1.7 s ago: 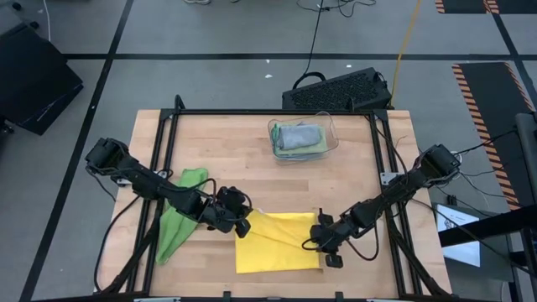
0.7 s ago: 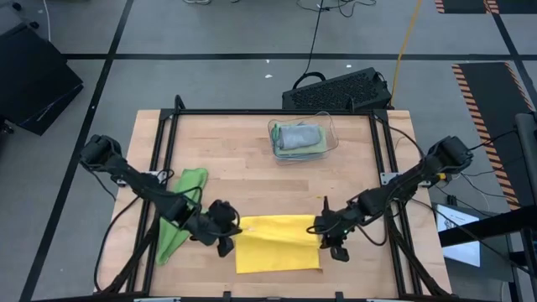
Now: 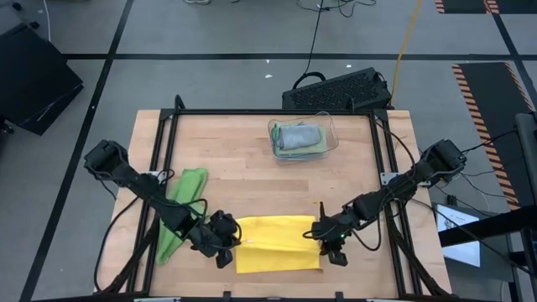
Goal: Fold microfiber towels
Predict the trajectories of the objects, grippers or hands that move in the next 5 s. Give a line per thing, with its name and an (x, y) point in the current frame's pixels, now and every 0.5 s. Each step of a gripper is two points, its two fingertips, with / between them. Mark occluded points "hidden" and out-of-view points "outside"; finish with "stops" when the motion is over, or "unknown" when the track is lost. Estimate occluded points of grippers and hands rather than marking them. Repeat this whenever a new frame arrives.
robot's left gripper: (240, 243)/(240, 243) (238, 249)/(238, 249) (240, 253)/(240, 253) (242, 255)/(242, 257) (242, 259)/(242, 262) (243, 269)/(243, 273) (247, 267)/(247, 267) (243, 274)/(243, 275) (251, 266)/(251, 268) (253, 259)/(252, 260) (253, 221)/(253, 223)
robot's right gripper: (320, 255)/(320, 255) (321, 255)/(321, 255) (322, 258)/(322, 258) (323, 258)/(323, 257) (325, 262)/(324, 259) (323, 265)/(322, 262) (316, 258)/(316, 258) (319, 269)/(319, 269) (322, 269)/(322, 269) (308, 237)/(308, 237) (303, 218)/(303, 218)

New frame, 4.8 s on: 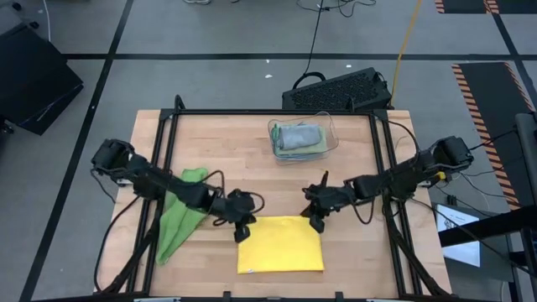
robot's left gripper: (256, 221)/(256, 223) (251, 217)/(252, 219) (255, 212)/(255, 213) (242, 213)/(244, 219) (239, 214)/(241, 223) (241, 217)/(242, 224) (241, 220)/(241, 227) (242, 220)/(242, 221) (243, 217)/(243, 217) (247, 217)/(246, 218) (248, 215)/(248, 216)
robot's right gripper: (301, 215)/(301, 215) (311, 217)/(311, 217) (310, 216)/(310, 216) (308, 227)/(308, 227) (307, 225)/(307, 225) (296, 221)/(296, 221) (285, 203)/(285, 202) (265, 204)/(265, 203) (254, 219)/(253, 212) (250, 217)/(248, 209) (253, 222)/(251, 217)

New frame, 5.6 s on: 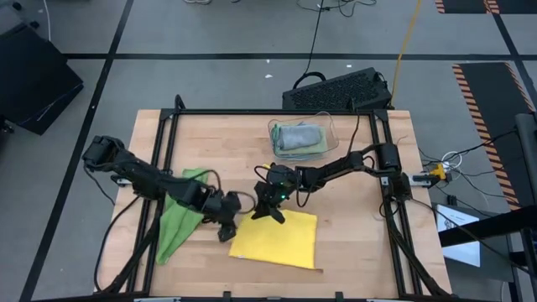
yellow microfiber towel: (274, 237) (274, 237) (273, 234) (271, 226) (269, 222) (267, 222) (267, 222) (266, 223) (265, 225) (262, 229) (261, 230)
robot's left gripper: (233, 216)/(237, 228) (238, 225)/(241, 235) (237, 230)/(238, 236) (233, 238)/(234, 240) (234, 235)/(234, 235) (231, 236)/(231, 236) (231, 236)/(231, 236) (230, 236)/(230, 237) (230, 238)/(230, 238) (224, 245)/(224, 245) (222, 246)/(222, 246)
robot's right gripper: (251, 218)/(251, 218) (251, 218)/(251, 217) (249, 211)/(249, 211) (248, 198)/(248, 198) (249, 198)/(249, 197) (244, 187)/(245, 180) (231, 188)/(233, 180) (236, 193)/(236, 185) (236, 203)/(237, 194) (232, 195)/(234, 187) (227, 203)/(229, 194)

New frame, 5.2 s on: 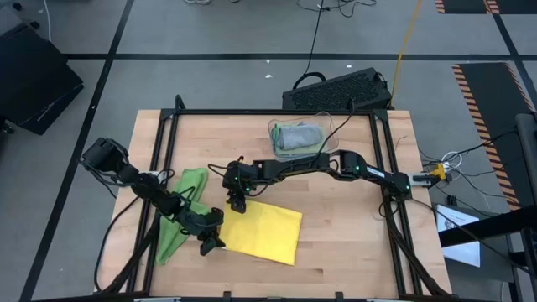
yellow microfiber towel: (260, 231) (258, 233) (262, 228) (268, 219) (273, 214) (274, 216) (276, 217) (277, 220) (277, 223) stops
robot's left gripper: (222, 246)/(222, 247) (221, 245)/(221, 245) (220, 239)/(220, 239) (234, 209)/(234, 209) (244, 201)/(244, 201) (245, 208)/(246, 208) (252, 209)/(252, 210) (250, 220)/(250, 220) (253, 232)/(253, 233) (250, 236)/(250, 236) (252, 237)/(252, 238)
robot's right gripper: (228, 205)/(229, 198) (232, 203)/(232, 202) (252, 193)/(252, 193) (274, 197)/(274, 197) (280, 178)/(280, 178) (288, 193)/(288, 193) (290, 183)/(290, 183) (298, 204)/(298, 204) (302, 217)/(302, 217) (301, 222)/(301, 221) (304, 228)/(304, 228)

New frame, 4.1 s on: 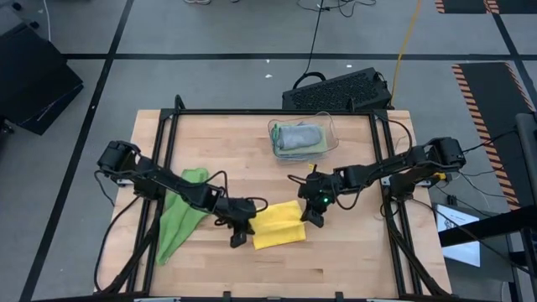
yellow microfiber towel: (277, 224) (277, 226) (277, 228) (277, 229) (277, 227) (276, 223) (276, 220) (274, 215) stops
robot's left gripper: (252, 234)/(252, 235) (251, 237)/(251, 237) (252, 237)/(252, 238) (261, 232)/(261, 235) (260, 234)/(263, 248) (257, 231)/(262, 242) (250, 219)/(251, 221) (233, 189)/(238, 199) (235, 185)/(242, 186) (239, 190)/(249, 187) (253, 190)/(259, 186)
robot's right gripper: (302, 220)/(302, 220) (302, 223)/(302, 223) (305, 228)/(305, 228) (298, 225)/(298, 225) (286, 210)/(286, 210) (282, 197)/(282, 197) (279, 183)/(279, 183) (281, 175)/(281, 175) stops

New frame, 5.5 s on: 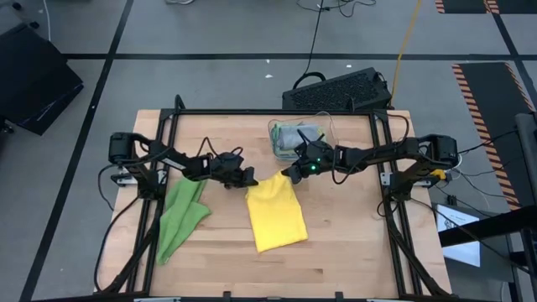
yellow microfiber towel: (275, 212) (268, 207) (265, 218) (266, 220) (267, 222) (268, 223) (268, 223) stops
robot's left gripper: (258, 184)/(258, 184) (258, 182)/(258, 182) (249, 207)/(249, 207) (252, 217)/(252, 217) (255, 223)/(255, 224) (253, 228)/(255, 233) (249, 228)/(250, 234) (256, 222)/(258, 228) (253, 237)/(253, 243) (254, 216)/(256, 222) (254, 206)/(256, 211)
robot's right gripper: (281, 172)/(281, 172) (281, 179)/(281, 179) (285, 196)/(285, 196) (286, 207)/(286, 206) (288, 216)/(288, 216) (291, 225)/(290, 221) (300, 237)/(298, 231) (278, 222)/(278, 219) (279, 227)/(280, 226) (282, 234)/(282, 234) (278, 225)/(278, 225)

